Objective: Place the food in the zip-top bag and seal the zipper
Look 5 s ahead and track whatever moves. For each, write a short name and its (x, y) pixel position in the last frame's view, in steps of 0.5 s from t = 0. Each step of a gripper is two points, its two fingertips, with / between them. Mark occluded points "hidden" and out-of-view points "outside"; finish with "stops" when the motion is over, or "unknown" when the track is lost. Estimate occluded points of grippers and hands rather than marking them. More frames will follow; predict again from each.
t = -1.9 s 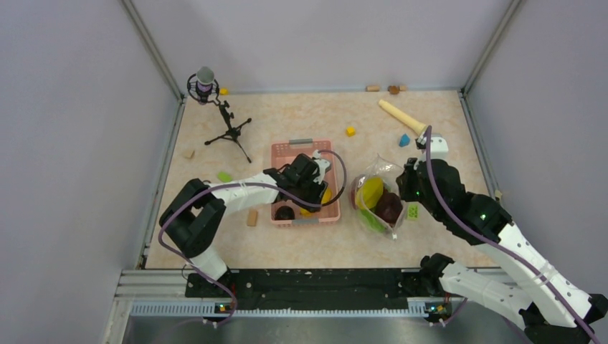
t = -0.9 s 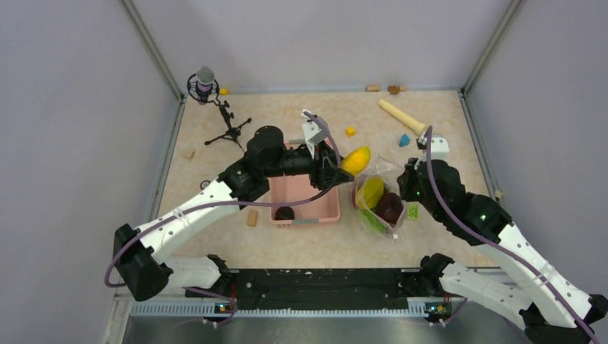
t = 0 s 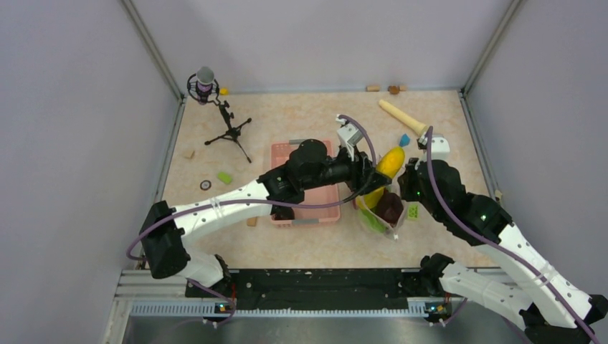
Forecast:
yellow oblong toy fruit: (389, 163) (373, 196) stops
dark round toy fruit: (284, 214) (284, 214) (284, 214) hidden hidden hidden hidden hidden hidden (339, 181) (371, 182)
robot's left gripper: (383, 170)/(391, 179) (381, 165)/(397, 184) (356, 161)/(377, 178) (309, 172)/(337, 178) (284, 186)/(313, 188) (279, 200)/(306, 201) (280, 206)/(304, 208) (289, 210)/(306, 212) (299, 197)/(317, 198) (335, 167)/(348, 177) (373, 169)/(380, 184)

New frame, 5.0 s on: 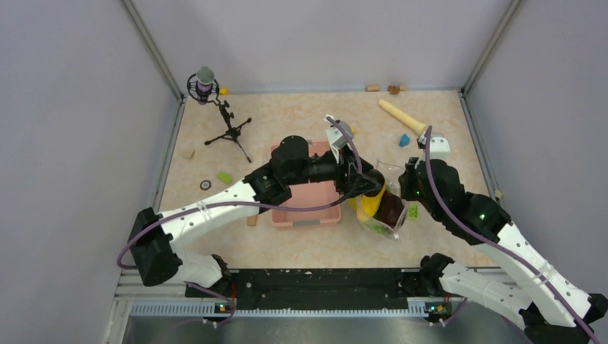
yellow oblong toy fruit: (372, 199) (373, 198) (373, 198) (373, 198) (373, 199) (368, 199) (366, 202) (356, 208) (351, 216) (352, 216) (371, 199)
dark round toy fruit: (373, 182) (379, 207) (379, 216) (380, 216) (377, 215) (361, 219) (350, 222) (329, 217) (322, 214) (323, 212) (346, 195)
clear zip-top bag with toy food: (378, 200) (380, 201) (382, 201) (382, 202) (380, 204) (372, 207) (365, 211) (355, 216) (356, 221) (362, 221) (379, 208)
robot's left gripper: (374, 169)/(381, 184) (379, 168)/(390, 191) (366, 164)/(383, 186) (353, 169)/(373, 188) (369, 186)/(369, 186) (393, 174)/(393, 174) (376, 190)/(376, 190) (354, 192)/(354, 192) (350, 200)/(350, 200) (360, 183)/(355, 202) (310, 162)/(326, 188)
robot's right gripper: (401, 176)/(401, 176) (401, 177)/(401, 177) (401, 177)/(401, 177) (401, 177)/(401, 177) (401, 177)/(401, 177) (384, 180)/(387, 179) (385, 184)/(402, 177) (369, 201)/(383, 189) (353, 213)/(362, 196) (353, 204)/(353, 204) (389, 184)/(389, 184)

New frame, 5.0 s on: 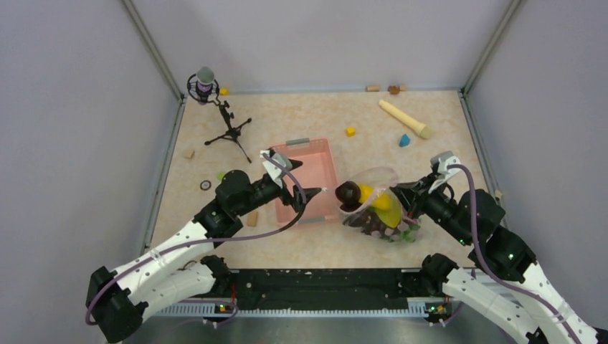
yellow oblong toy fruit: (373, 197) (377, 194) (376, 195) (377, 195) (382, 194) (386, 193) (378, 191) (382, 202) (385, 203) stops
dark round toy fruit: (348, 193) (351, 186) (350, 186) (352, 185) (360, 188) (374, 194) (362, 194) (372, 210) (382, 214) (383, 219) (380, 220)
robot's left gripper: (303, 163)/(320, 187) (305, 176)/(318, 196) (329, 171)/(334, 189) (339, 177)/(339, 189) (339, 184)/(339, 184) (342, 197)/(342, 197) (336, 194)/(336, 194) (335, 201)/(335, 201) (345, 194)/(345, 194) (344, 199)/(344, 199) (344, 199)/(344, 199)
robot's right gripper: (391, 183)/(391, 183) (391, 183)/(391, 183) (389, 184)/(389, 184) (388, 184)/(388, 184) (402, 178)/(402, 178) (409, 179)/(417, 178) (373, 198)/(394, 179) (334, 201)/(341, 178) (329, 195)/(333, 180) (332, 189)/(336, 179) (333, 192)/(336, 184)

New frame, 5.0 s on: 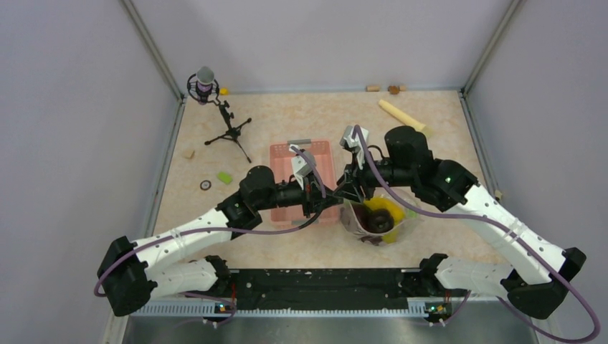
yellow oblong toy fruit: (385, 207) (385, 207) (384, 204) (378, 202) (371, 196) (363, 186) (361, 183) (360, 181) (359, 181) (361, 181) (364, 181)
dark round toy fruit: (380, 220) (380, 220) (378, 217) (375, 221) (368, 221) (362, 211) (360, 208) (359, 206) (360, 205) (363, 204) (368, 204)
clear zip-top bag with toy food: (376, 215) (376, 215) (377, 214) (373, 212) (364, 208) (357, 199) stops
robot's left gripper: (344, 199)/(344, 199) (343, 197)/(343, 197) (338, 189)/(338, 189) (331, 181)/(331, 181) (323, 173)/(323, 173) (315, 166)/(315, 166) (311, 165)/(311, 165) stops
robot's right gripper: (333, 192)/(336, 185) (335, 191)/(336, 188) (339, 184)/(339, 184) (351, 181)/(351, 181) (365, 187)/(365, 187) (377, 191)/(377, 191) (384, 194)/(384, 194) (389, 196)/(389, 196) (392, 194)/(392, 194) (396, 192)/(396, 192) (400, 190)/(400, 190)

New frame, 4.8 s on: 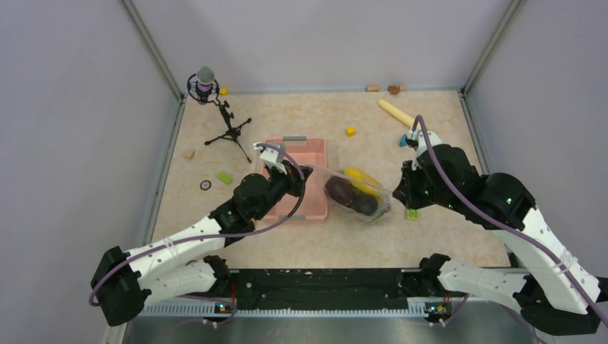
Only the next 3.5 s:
yellow oblong toy fruit: (363, 181) (368, 181) (368, 186) (379, 190) (393, 187) (413, 171) (418, 167) (418, 167)
dark round toy fruit: (366, 204) (373, 204) (375, 209) (384, 210) (396, 206) (415, 192) (419, 188) (419, 188)
clear zip-top bag with toy food: (357, 195) (361, 194) (362, 194) (370, 192) (379, 187) (392, 175) stops
robot's left gripper: (309, 166)/(309, 166) (302, 162)/(315, 168) (275, 160)/(296, 175) (277, 164)/(299, 176) (280, 165)/(303, 175) (277, 163)/(301, 171) (273, 167)/(298, 170) (238, 178)/(266, 173)
robot's right gripper: (398, 192)/(398, 192) (403, 191)/(403, 191) (389, 204)/(389, 204) (401, 202)/(401, 202) (424, 156)/(424, 156) (436, 138)/(450, 140) (443, 113)/(473, 127) (425, 116)/(457, 123)

